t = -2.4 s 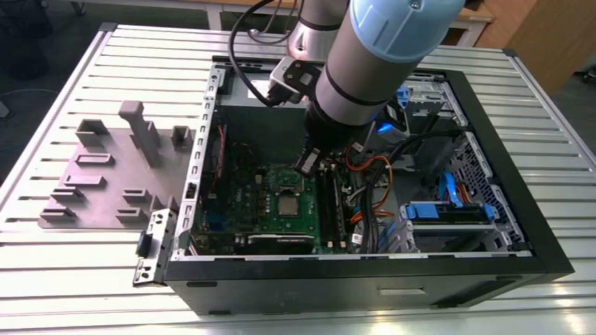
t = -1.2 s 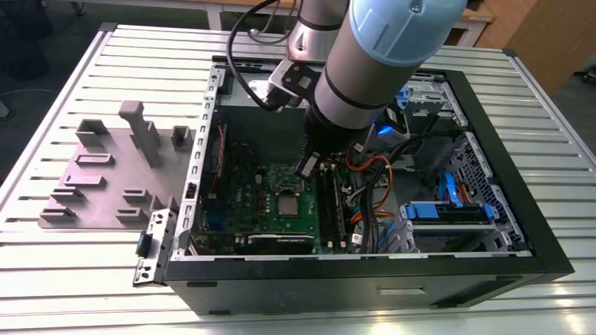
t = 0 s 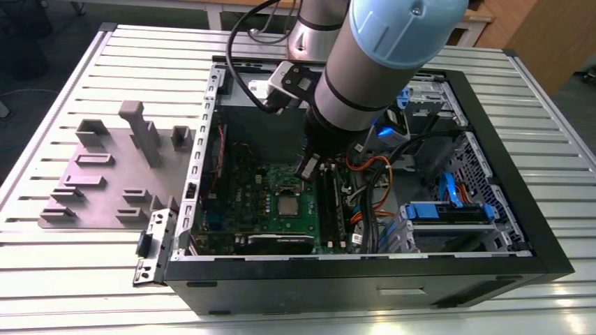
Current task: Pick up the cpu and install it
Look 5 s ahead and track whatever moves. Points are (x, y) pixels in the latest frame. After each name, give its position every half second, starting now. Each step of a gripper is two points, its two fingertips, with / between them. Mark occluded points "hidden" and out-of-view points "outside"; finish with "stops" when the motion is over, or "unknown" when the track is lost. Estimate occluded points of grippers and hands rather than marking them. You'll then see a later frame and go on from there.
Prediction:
metal CPU socket cover: (289, 182) (289, 183) (289, 183) (289, 183) (289, 183) (289, 184) (288, 190) (288, 200) (288, 206) stops

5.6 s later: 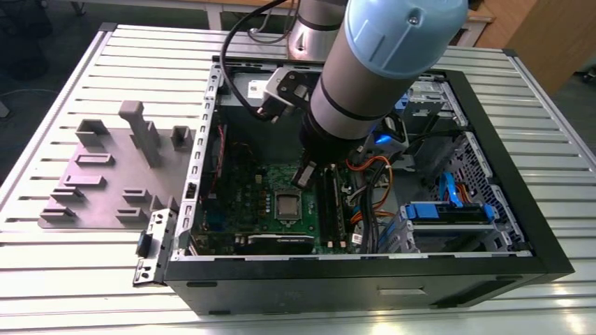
gripper: (308, 177)/(308, 177) (308, 179)/(308, 179) (305, 182)/(305, 183) (305, 189)/(305, 189) (304, 191)/(304, 191) (301, 191)/(301, 191) (300, 191)/(299, 191) (300, 191)/(300, 191) (303, 190)/(303, 191) stops

